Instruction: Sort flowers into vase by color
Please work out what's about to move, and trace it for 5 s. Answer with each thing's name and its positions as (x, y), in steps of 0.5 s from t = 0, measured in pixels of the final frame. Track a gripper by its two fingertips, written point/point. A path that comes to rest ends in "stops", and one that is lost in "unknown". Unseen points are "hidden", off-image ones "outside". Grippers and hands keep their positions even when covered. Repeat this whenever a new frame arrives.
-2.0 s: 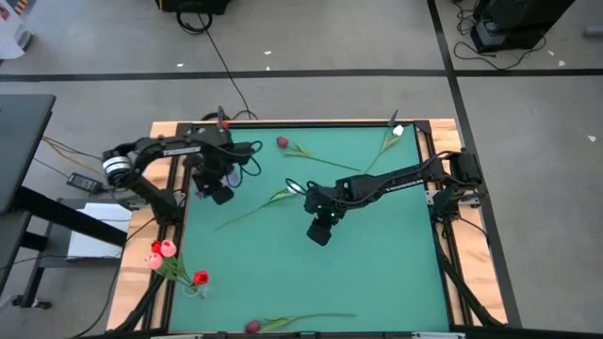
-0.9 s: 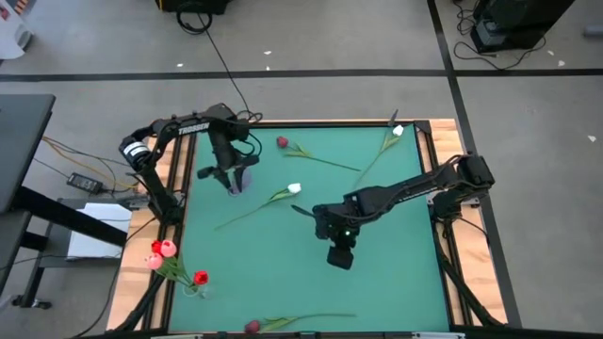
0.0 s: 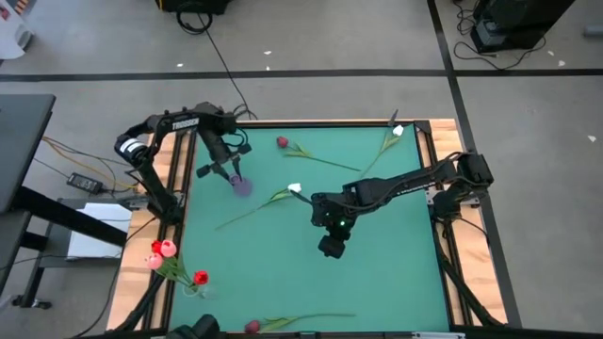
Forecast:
purple vase: (240, 186) (242, 181) (248, 179) stops
robot's left gripper: (235, 184)/(241, 181) (234, 179)/(241, 175) (240, 177)/(247, 172) (243, 165)/(254, 156) (239, 156)/(249, 152) (252, 161)/(254, 166) (269, 129)/(269, 137) (260, 133)/(261, 140) (255, 146)/(256, 154) (252, 157)/(254, 170) (250, 157)/(253, 170)
robot's right gripper: (326, 257)/(328, 253) (325, 255)/(327, 251) (324, 250)/(326, 246) (322, 244)/(324, 241) (321, 240)/(323, 237) (319, 234)/(320, 229) (321, 232)/(322, 227) (313, 190)/(316, 184) (313, 166)/(315, 160) (315, 176)/(318, 167) (316, 171)/(319, 162)

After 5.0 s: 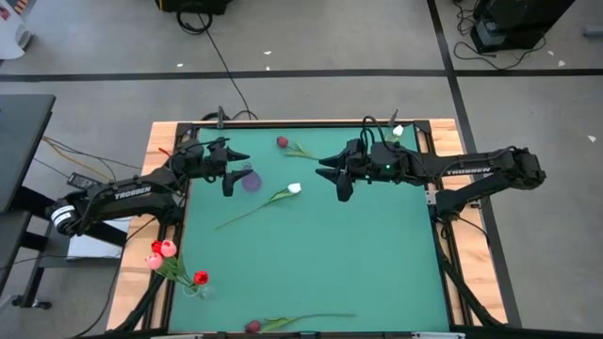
purple vase: (251, 178) (251, 178) (251, 177) (244, 166) (234, 152) (229, 150) stops
robot's left gripper: (250, 157)/(253, 170) (248, 158)/(251, 170) (251, 164)/(253, 175) (251, 157)/(252, 162) (228, 136)/(232, 140) (226, 138)/(231, 142) (217, 145)/(229, 154) (203, 144)/(217, 153) (213, 163)/(221, 170) (247, 183)/(251, 188) (260, 191)/(264, 199)
robot's right gripper: (316, 171)/(319, 162) (316, 170)/(319, 162) (316, 169)/(319, 161) (316, 169)/(319, 161) (316, 169)/(320, 161) (317, 170)/(321, 162) (317, 169)/(321, 161) (323, 168)/(329, 163) (328, 193)/(334, 188) (354, 176)/(364, 176) (365, 158)/(374, 162)

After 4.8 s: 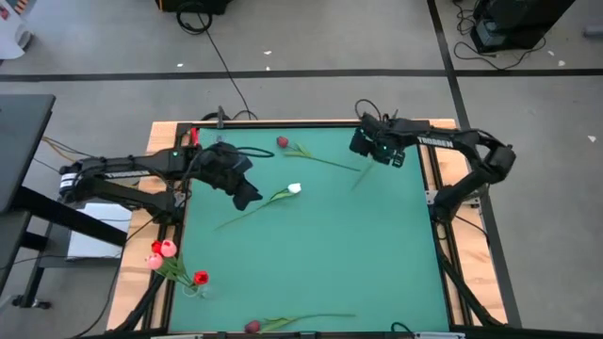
white tulip: (268, 202) (268, 202) (268, 202) (268, 202) (268, 202) (268, 202) (271, 198) (275, 180) (281, 155) (282, 150) (269, 135)
robot's left gripper: (257, 191)/(261, 197) (260, 192)/(263, 200) (262, 193)/(265, 202) (246, 193)/(250, 202) (242, 189)/(246, 197) (241, 188)/(245, 197) (243, 186)/(247, 195) (246, 183)/(250, 192) (269, 163)/(273, 172) (286, 155)/(288, 162) (274, 136)/(274, 137)
robot's right gripper: (365, 156)/(374, 160) (340, 167)/(349, 172) (309, 179)/(317, 185) (284, 189)/(289, 197) (268, 198)/(274, 207) (278, 191)/(282, 197) (284, 189)/(285, 190) (283, 162)/(283, 162) (287, 140)/(287, 139) (287, 143)/(287, 143) (289, 145)/(292, 140)

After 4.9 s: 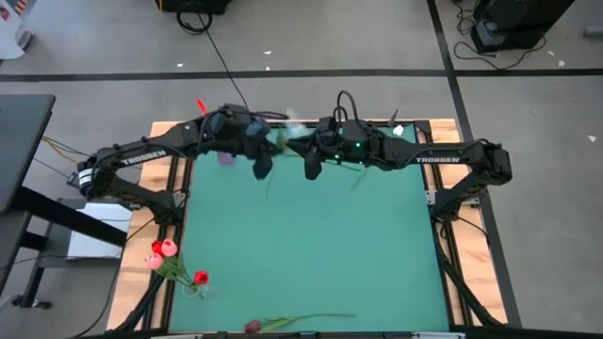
white tulip: (281, 144) (222, 99) (213, 97) (206, 98) (209, 109) (208, 116) stops
white tulip: (382, 152) (382, 152) (382, 152) (382, 152) (382, 152) (382, 152) (382, 152) (382, 152) (382, 153) (381, 152) (334, 140)
robot's left gripper: (282, 149)/(282, 150) (226, 101)/(227, 101) (201, 91)/(202, 91) (209, 98)/(209, 99) (205, 112)/(213, 116) (189, 114)/(202, 119) (194, 104)/(203, 112) (196, 106)/(204, 115) (197, 106)/(206, 114) (202, 107)/(210, 115) (229, 121)/(235, 129)
robot's right gripper: (287, 146)/(288, 143) (294, 143)/(298, 136) (296, 139)/(301, 132) (297, 138)/(301, 132) (320, 144)/(327, 141) (351, 133)/(360, 134) (373, 145)/(382, 147) (377, 151)/(385, 152) (382, 153)/(388, 155) (380, 148)/(381, 148) (328, 142)/(328, 141)

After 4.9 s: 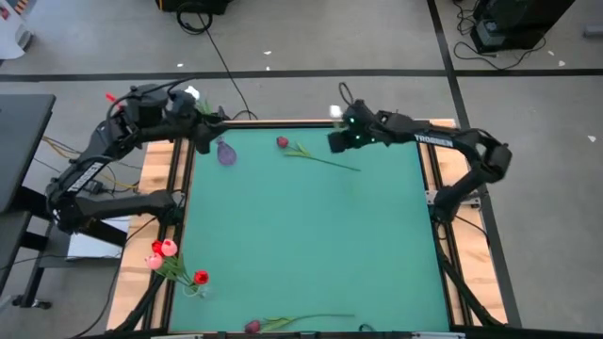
white tulip: (343, 139) (301, 141) (291, 140) (282, 139) (261, 130) (217, 105) (207, 103) (206, 111) (210, 115) stops
robot's left gripper: (222, 119)/(228, 127) (261, 135)/(264, 145) (293, 145)/(295, 157) (298, 150)/(298, 152) (267, 130)/(267, 131) (203, 92)/(203, 93) (203, 95)/(203, 95) (203, 105)/(206, 106) (180, 113)/(196, 119) (169, 92)/(185, 98) (184, 93)/(197, 99)
robot's right gripper: (340, 142)/(341, 142) (299, 147)/(299, 147) (295, 159)/(295, 159) (295, 162)/(295, 161) (303, 158)/(308, 152) (303, 159)/(308, 153) (304, 156)/(309, 150) (308, 160)/(314, 154) (311, 167)/(316, 161) (318, 163)/(322, 157) (326, 165)/(329, 159)

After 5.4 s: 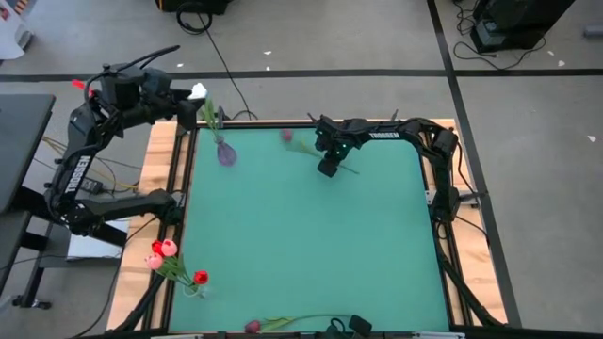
dark red tulip: (312, 152) (291, 133) (275, 109) (274, 85) (271, 89) (269, 96) (250, 98) (225, 100) (206, 101) (208, 106) (207, 110)
robot's left gripper: (191, 93)/(204, 100) (195, 93)/(207, 98) (220, 99)/(231, 105) (250, 90)/(260, 100) (267, 87)/(275, 99) (272, 93)/(273, 94) (240, 92)/(240, 92) (213, 95)/(213, 95) (204, 95)/(204, 95) (205, 98)/(206, 98) (194, 98)/(204, 101)
robot's right gripper: (329, 164)/(330, 164) (313, 164)/(313, 163) (287, 131)/(287, 131) (282, 119)/(282, 119) (279, 126)/(279, 126) (278, 132)/(278, 131) (282, 138)/(284, 132) stops

